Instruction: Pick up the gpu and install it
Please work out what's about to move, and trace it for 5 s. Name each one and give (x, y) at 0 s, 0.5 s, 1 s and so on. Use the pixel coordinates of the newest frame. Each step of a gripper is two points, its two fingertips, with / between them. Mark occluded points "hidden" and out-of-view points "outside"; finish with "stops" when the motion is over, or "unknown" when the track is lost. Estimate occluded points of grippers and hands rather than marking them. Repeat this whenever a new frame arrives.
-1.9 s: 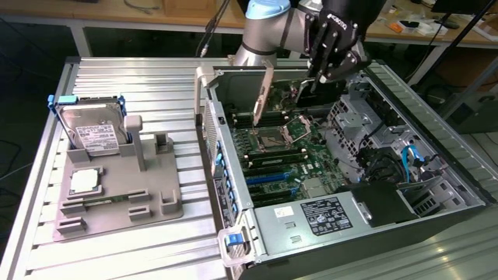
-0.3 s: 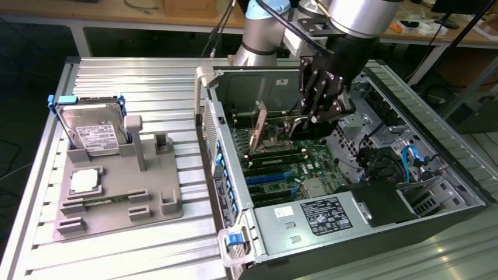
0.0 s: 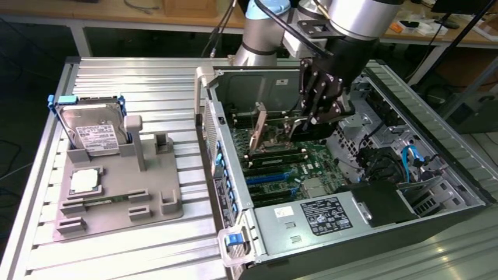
graphics card with metal bracket: (294, 129) (293, 132) (292, 134) (290, 137) (288, 140) (286, 143) (284, 146) (282, 149) (281, 152) (279, 154) (276, 157)
gripper: (304, 119)/(308, 126) (304, 122)/(308, 129) (303, 126)/(307, 133) (302, 129)/(306, 136) (299, 132)/(303, 140) (295, 135)/(298, 142) (292, 139)/(296, 146) (291, 142)/(294, 149) (290, 144)/(293, 151) (288, 147)/(291, 155) (284, 150)/(287, 157)

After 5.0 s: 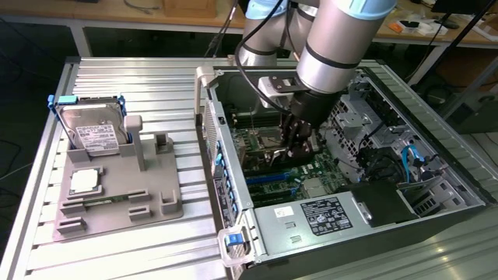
graphics card with metal bracket: (276, 157) (276, 158) (274, 160) (273, 162) (273, 163) stops
gripper: (284, 150)/(287, 157) (283, 151)/(286, 158) (281, 152)/(284, 159) (279, 153)/(283, 160) (280, 155)/(283, 163) (279, 156)/(282, 163) stops

